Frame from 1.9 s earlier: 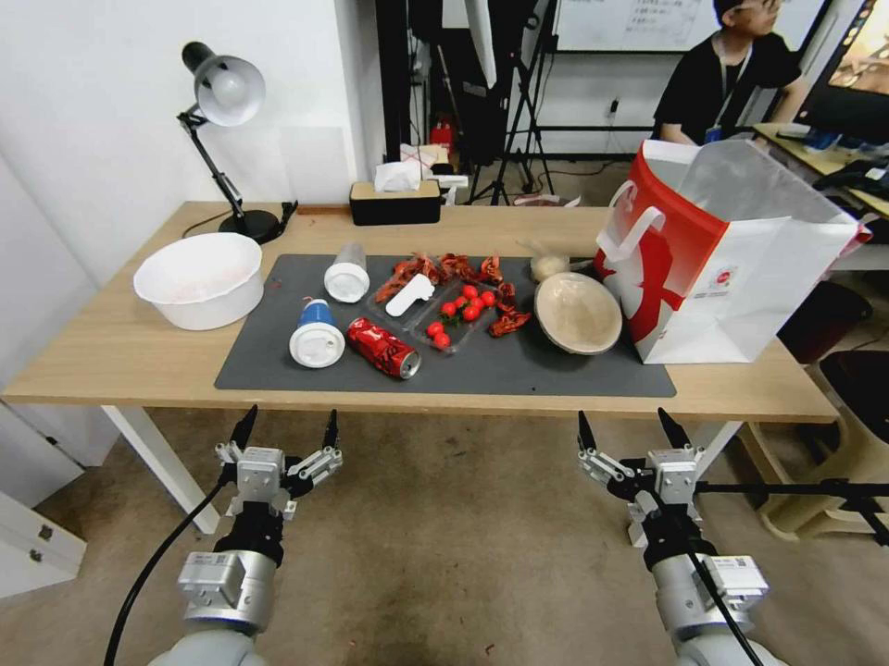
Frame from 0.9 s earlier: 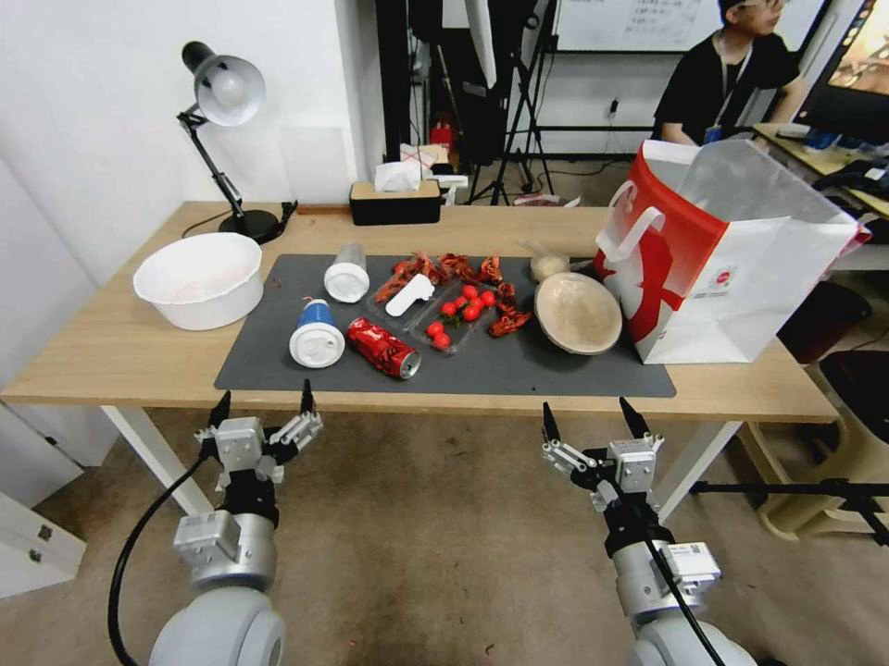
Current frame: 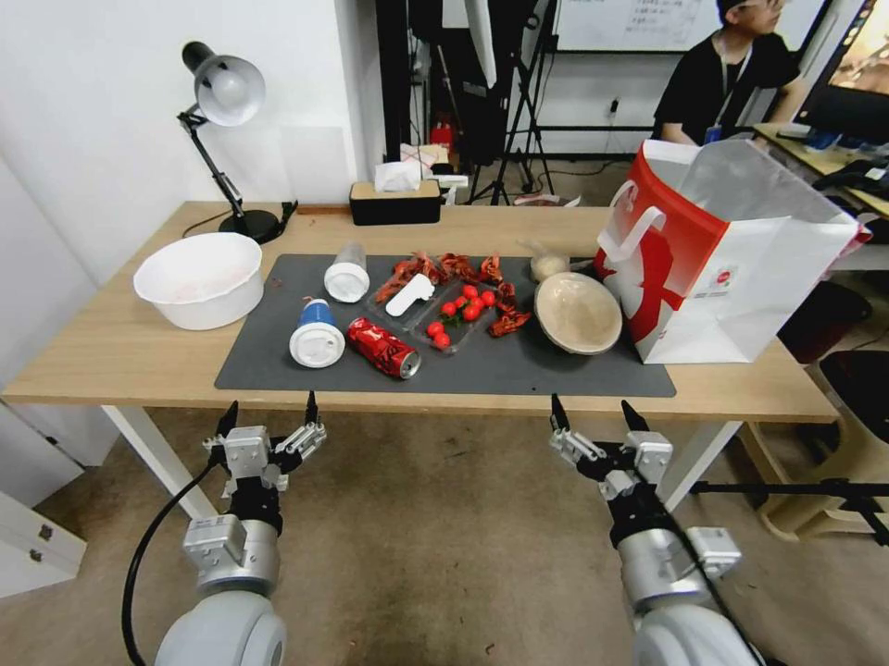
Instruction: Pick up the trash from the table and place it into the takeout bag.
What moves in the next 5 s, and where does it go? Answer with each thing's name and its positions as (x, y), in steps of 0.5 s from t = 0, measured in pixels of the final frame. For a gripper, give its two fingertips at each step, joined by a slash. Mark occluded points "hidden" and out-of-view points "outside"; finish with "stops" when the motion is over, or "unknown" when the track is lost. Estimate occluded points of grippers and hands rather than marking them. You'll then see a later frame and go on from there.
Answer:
beige bowl: (578, 314) (578, 314) (578, 314) (578, 314) (577, 313) (576, 307) (595, 285) (644, 232) (693, 179) (747, 131) (769, 144)
robot's left gripper: (239, 403)/(312, 393) (243, 403)/(314, 394) (255, 400)/(324, 393) (258, 400)/(326, 394) (258, 401)/(326, 396) (256, 401)/(325, 396) (252, 398)/(322, 392) (247, 398)/(317, 391) stops
robot's right gripper: (625, 400)/(556, 395) (603, 373)/(573, 338) (592, 366)/(583, 319) (585, 362)/(582, 313) (579, 349)/(579, 323) (589, 340)/(589, 340) (621, 318)/(621, 318) (644, 287)/(644, 287) (654, 265)/(653, 265) (819, 155)/(819, 155) (825, 161)/(812, 158)

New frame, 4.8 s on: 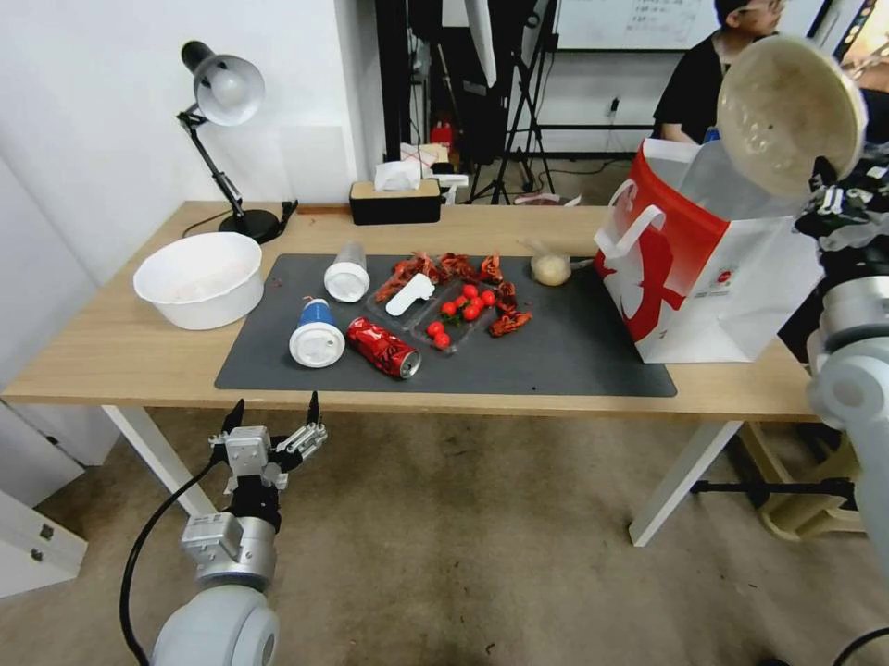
beige bowl: (790, 118) (736, 183) hidden hidden hidden hidden hidden hidden hidden hidden hidden
robot's right gripper: (837, 154)/(837, 154) (833, 171)/(793, 162) (832, 176)/(753, 162) (768, 240)/(687, 240) (712, 347)/(640, 350) (679, 396)/(612, 396) (660, 417)/(596, 416) (649, 420)/(587, 419) (619, 391)/(558, 391) (610, 345)/(549, 346) (607, 311)/(550, 311)

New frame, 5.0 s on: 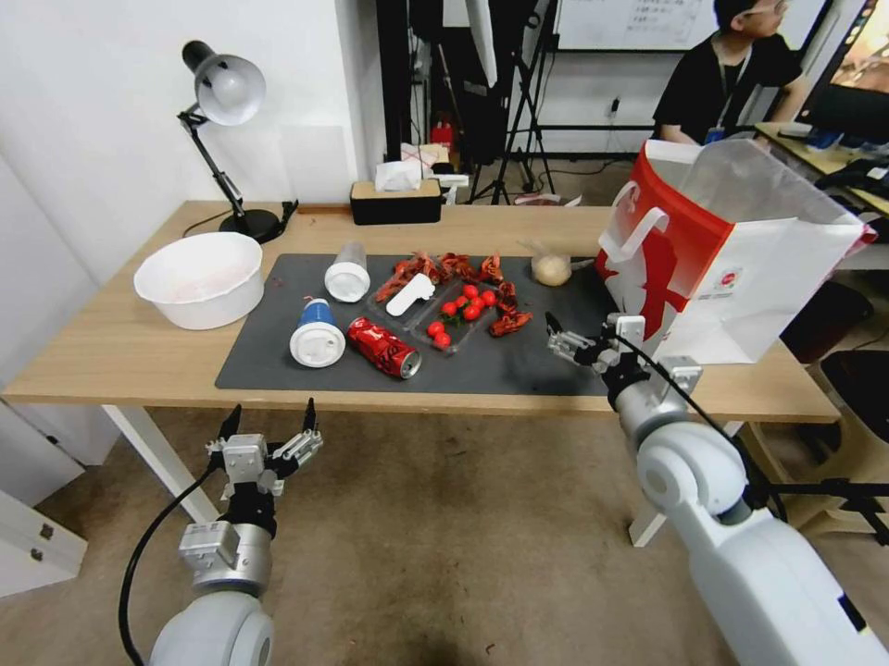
plastic-wrapped bun: (550, 268) (550, 268) (550, 268) (550, 268) (550, 268) (550, 268) (550, 267) (551, 263) (553, 259) (560, 256) (575, 256)
robot's right gripper: (607, 311)/(550, 311) (595, 299)/(541, 299) (591, 291)/(537, 290) (588, 276)/(536, 275) (585, 265)/(535, 264) (581, 261)/(532, 259) (579, 262)/(532, 261) (576, 268)/(539, 267) (561, 268)/(552, 268) stops

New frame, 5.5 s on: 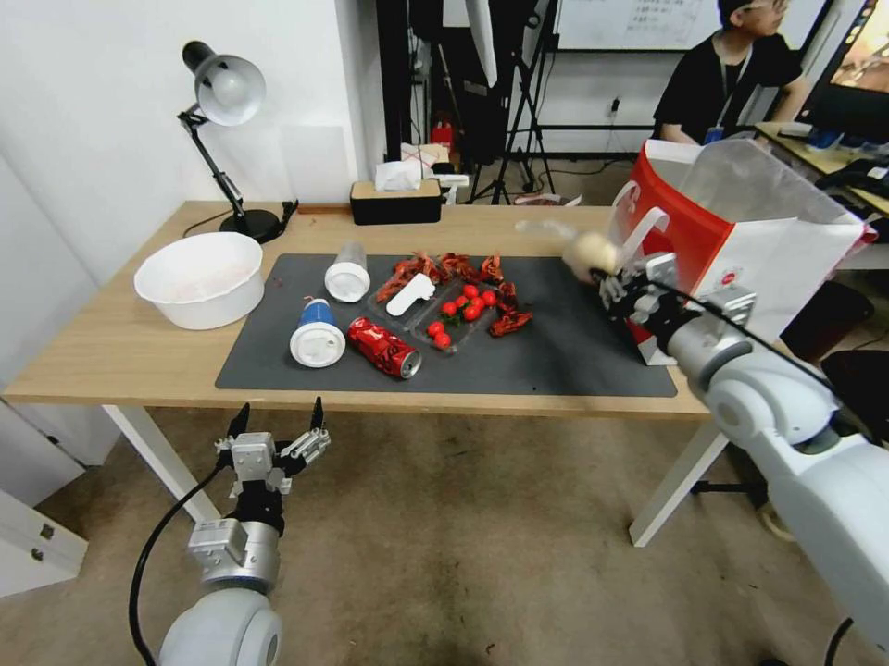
plastic-wrapped bun: (590, 255) (704, 165) hidden hidden hidden hidden hidden hidden hidden hidden hidden
robot's right gripper: (598, 255)/(593, 257) (715, 132)/(709, 132) (778, 138)/(748, 136) (810, 159)/(735, 153) (804, 169)/(724, 162) (764, 168)/(683, 167) (719, 273)/(643, 272) (699, 360)/(630, 357) (673, 404)/(610, 400) (665, 422)/(604, 417) (664, 423)/(603, 418)

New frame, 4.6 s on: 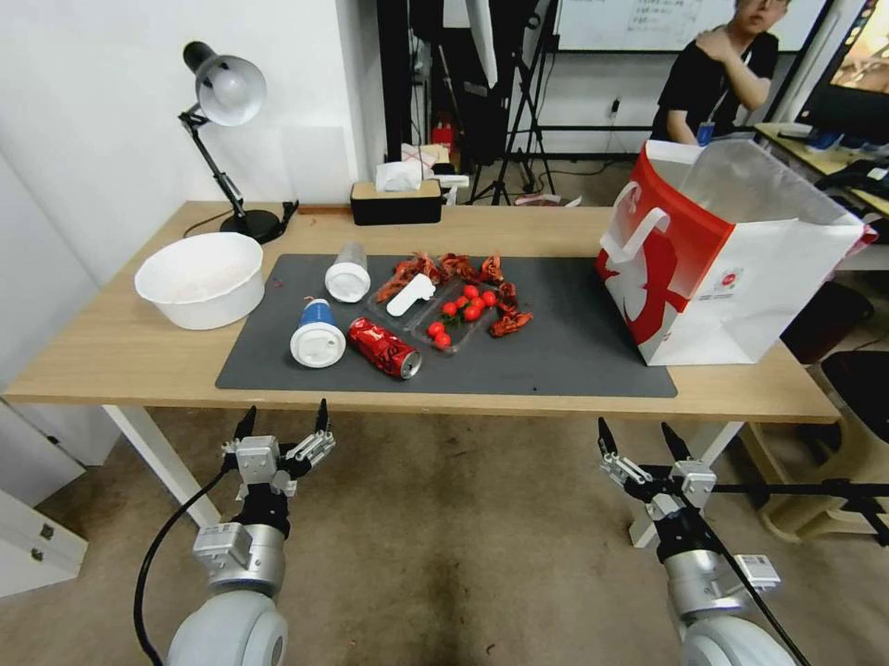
blue paper cup with white lid: (317, 333) (317, 333) (317, 333) (317, 333) (317, 333) (317, 333) (313, 332) (298, 314) (343, 249) (429, 158) (542, 133)
robot's left gripper: (257, 407)/(324, 400) (258, 405)/(325, 398) (260, 402)/(326, 395) (251, 367)/(315, 358) (274, 317)/(333, 308) (287, 331)/(344, 321) (287, 345)/(342, 333) (289, 341)/(325, 332) (296, 284)/(331, 278) (407, 164)/(440, 167) (552, 132)/(587, 143)

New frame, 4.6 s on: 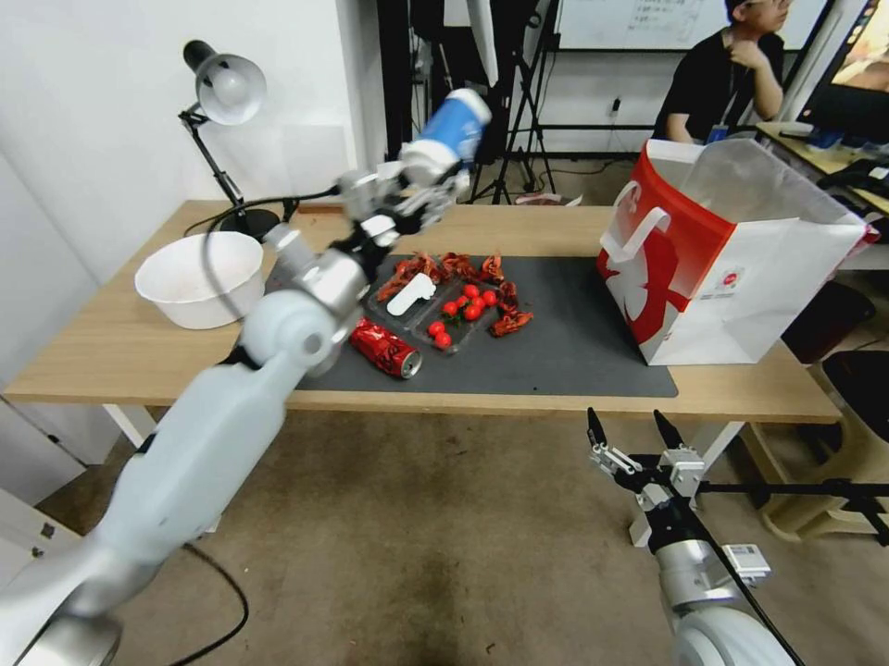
blue paper cup with white lid: (446, 140) (566, 131) (663, 135) (701, 153) (706, 158) (718, 156) (730, 154) (736, 162) hidden hidden hidden
robot's left gripper: (447, 153)/(481, 157) (569, 133)/(601, 150) (645, 142)/(672, 170) (677, 150)/(705, 179) (682, 154)/(707, 185) (692, 129)/(717, 163) (708, 143)/(732, 180) (703, 139)/(741, 196) (693, 128)/(737, 183) (562, 139)/(616, 172) (428, 160)/(490, 171)
robot's right gripper: (657, 410)/(593, 408) (656, 412)/(591, 410) (654, 414)/(589, 413) (659, 417)/(594, 415) (655, 420)/(592, 418) (652, 423)/(589, 420) (652, 427)/(589, 424) (648, 428)/(585, 425) stops

